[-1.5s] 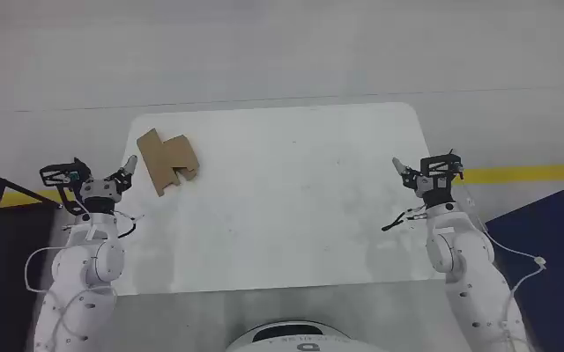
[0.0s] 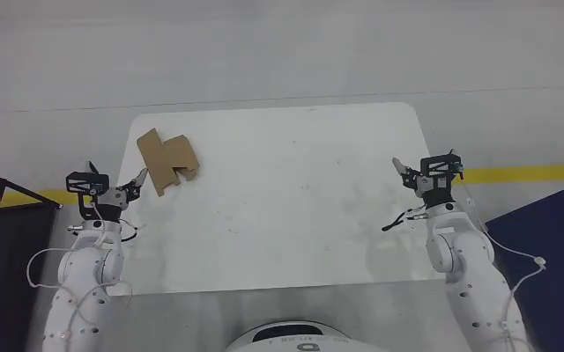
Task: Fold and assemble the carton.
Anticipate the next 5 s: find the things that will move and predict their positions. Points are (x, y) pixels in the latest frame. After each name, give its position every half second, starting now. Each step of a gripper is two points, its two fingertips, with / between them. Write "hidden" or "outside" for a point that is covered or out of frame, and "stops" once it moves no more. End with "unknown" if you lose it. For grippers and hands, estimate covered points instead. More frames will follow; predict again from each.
brown cardboard carton: (167, 159) (167, 159) (167, 159) (166, 157) (165, 155) (162, 151) (157, 146) (169, 141) (223, 152) (249, 138) (231, 96)
robot's left gripper: (86, 164)/(148, 170) (81, 165)/(147, 175) (136, 155)/(180, 179) (153, 149)/(185, 176) (155, 143)/(183, 172) (156, 144)/(181, 169) (166, 150)/(166, 151) (150, 145)/(151, 145) (232, 168)/(232, 168) (236, 162)/(236, 163) (200, 103)/(200, 103)

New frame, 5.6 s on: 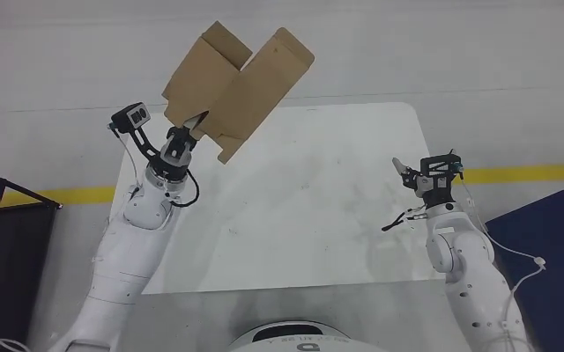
brown cardboard carton: (236, 90) (241, 61) (280, 85) (280, 109) (280, 133) (275, 135) (269, 137) (274, 114) (296, 114) (305, 120) (307, 122)
robot's left gripper: (202, 101)/(202, 101) (224, 99)/(224, 99) (278, 129)/(277, 129) (275, 128)/(275, 128) (251, 136)/(251, 136) (241, 141)/(241, 141) (238, 137)/(238, 138) (249, 116)/(249, 116) (271, 115)/(271, 115) (281, 122)/(281, 122) (281, 123)/(281, 123)
robot's right gripper: (391, 160)/(447, 150) (391, 160)/(447, 150) (391, 160)/(447, 150) (391, 160)/(447, 150) (391, 160)/(447, 150) (391, 160)/(447, 150) (389, 159)/(445, 149) (354, 131)/(360, 135) (342, 135)/(332, 137) (334, 141)/(326, 141) (328, 139)/(323, 139)

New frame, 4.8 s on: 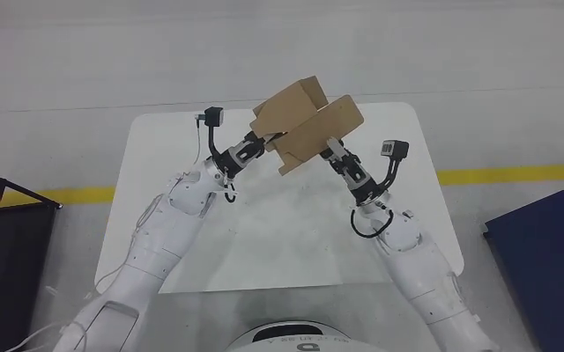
brown cardboard carton: (306, 122) (309, 122) (308, 136) (300, 161) (293, 176) (286, 190) (284, 196) (282, 192) (281, 170) (278, 159) (274, 154)
robot's left gripper: (281, 124)/(281, 124) (280, 125)/(281, 125) (221, 134)/(225, 144) (198, 115)/(195, 125) (235, 144)/(245, 163) (261, 163)/(265, 177) (272, 184)/(273, 191) (265, 186)/(265, 186) (254, 153)/(254, 153) (265, 154)/(265, 154) (268, 138)/(268, 138)
robot's right gripper: (331, 139)/(325, 139) (326, 136)/(326, 136) (320, 150)/(320, 150) (316, 167)/(316, 166) (311, 183)/(311, 182) (301, 195)/(301, 195) (302, 200)/(302, 200) (302, 197)/(302, 196) (318, 188)/(338, 147) (290, 211)/(308, 155) (274, 237)/(283, 174)

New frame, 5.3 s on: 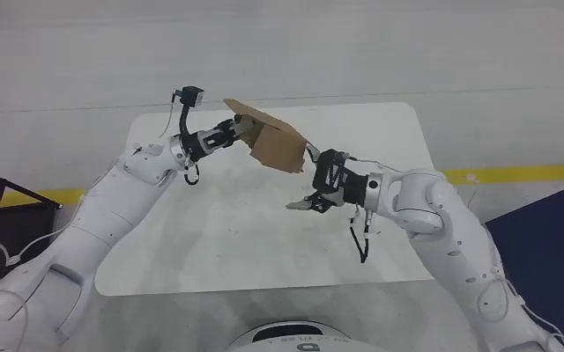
brown cardboard carton: (273, 140) (256, 134) (257, 135) (264, 138) (267, 137) (274, 139) (279, 143) (286, 132) (291, 119) (285, 120) (277, 127)
robot's left gripper: (256, 121)/(256, 121) (235, 112)/(235, 112) (244, 119)/(244, 119) (253, 122)/(253, 122) (258, 125)/(258, 125) (236, 123)/(226, 119) (205, 115)/(188, 108) (223, 107)/(207, 109) (228, 106)/(228, 133) (246, 126)/(241, 159) (249, 132)/(244, 162)
robot's right gripper: (287, 211)/(304, 152) (320, 179)/(357, 130) (305, 159)/(343, 112) (298, 156)/(320, 118) (297, 145)/(298, 142) (304, 136)/(304, 136) (307, 135)/(307, 134) (311, 138)/(311, 137) (306, 127)/(306, 127) (300, 130)/(300, 129) (292, 135)/(293, 135)

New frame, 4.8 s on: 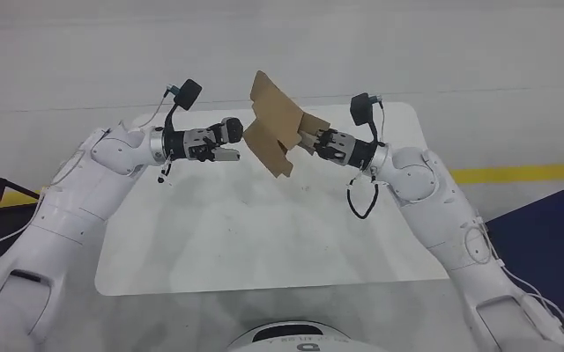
brown cardboard carton: (279, 125) (276, 130) (273, 133) (274, 136) (278, 137) (281, 139) (282, 144) (280, 149) (275, 152) (272, 155) (272, 159)
robot's left gripper: (242, 127)/(239, 158) (247, 134)/(243, 159) (249, 138)/(246, 157) (253, 142)/(251, 158) (243, 123)/(239, 139) (231, 105)/(217, 118) (244, 124)/(204, 118) (257, 142)/(225, 128) (262, 126)/(213, 111) (264, 147)/(202, 128) (274, 167)/(240, 159)
robot's right gripper: (296, 133)/(296, 132) (286, 140)/(287, 139) (284, 142)/(284, 141) (281, 143)/(281, 142) (292, 141)/(292, 141) (291, 145)/(291, 145) (294, 151)/(294, 151) (297, 154)/(297, 154) (295, 160)/(295, 159) stops

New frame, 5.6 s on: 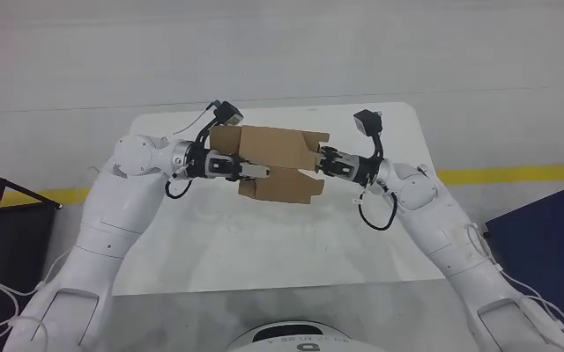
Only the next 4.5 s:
brown cardboard carton: (272, 163) (263, 150) (255, 137) (251, 130) (253, 130) (260, 135) (267, 139) (268, 142) (264, 142) (260, 143)
robot's left gripper: (275, 171)/(267, 173) (265, 149)/(265, 150) (252, 135)/(252, 135) (243, 125)/(243, 125) (252, 128)/(252, 128) (257, 132)/(257, 132) (262, 137)/(256, 136) (262, 145)/(252, 146) (267, 144)/(266, 145) (257, 131)/(257, 131)
robot's right gripper: (299, 151)/(299, 151) (295, 153)/(295, 153) (293, 168)/(291, 156) (307, 156)/(302, 143) (299, 153)/(296, 144) (292, 150)/(292, 149) (296, 143)/(295, 143) (294, 143)/(294, 143) (295, 145)/(295, 144) (337, 146)/(328, 125)

